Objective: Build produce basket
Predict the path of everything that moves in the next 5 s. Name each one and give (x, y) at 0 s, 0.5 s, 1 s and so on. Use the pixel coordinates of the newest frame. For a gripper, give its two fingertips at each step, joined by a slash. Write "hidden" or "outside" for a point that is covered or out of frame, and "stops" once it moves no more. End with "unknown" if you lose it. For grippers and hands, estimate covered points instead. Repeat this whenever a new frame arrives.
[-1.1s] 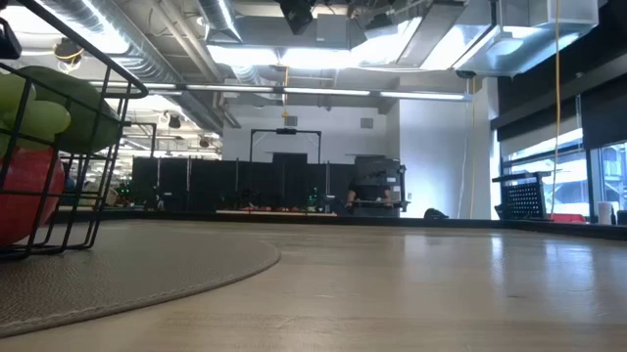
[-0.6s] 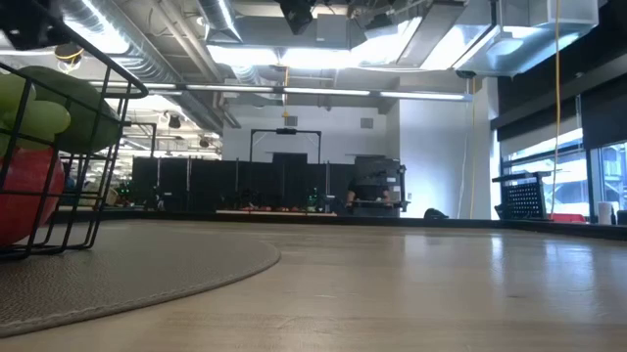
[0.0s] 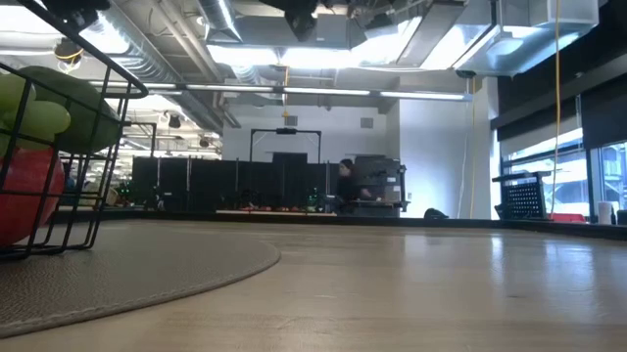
robot's left gripper: outside outside outside (96, 2)/(96, 2) outside outside outside outside outside outside outside
robot's right gripper: outside outside outside outside outside outside outside (497, 37)/(497, 37) (495, 65)/(495, 65) (494, 84)/(494, 84) (494, 84)/(494, 84)

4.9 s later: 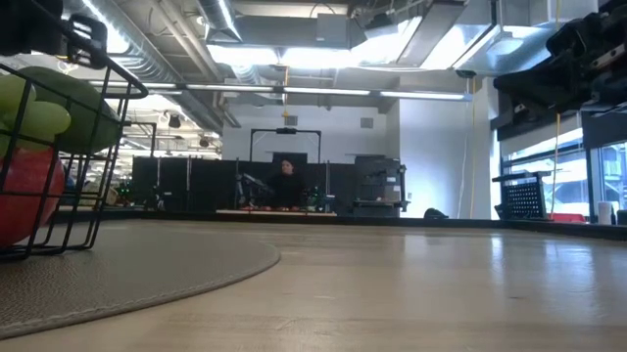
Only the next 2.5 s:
robot's left gripper: outside (38, 23)/(37, 23) (44, 26)/(38, 23) stops

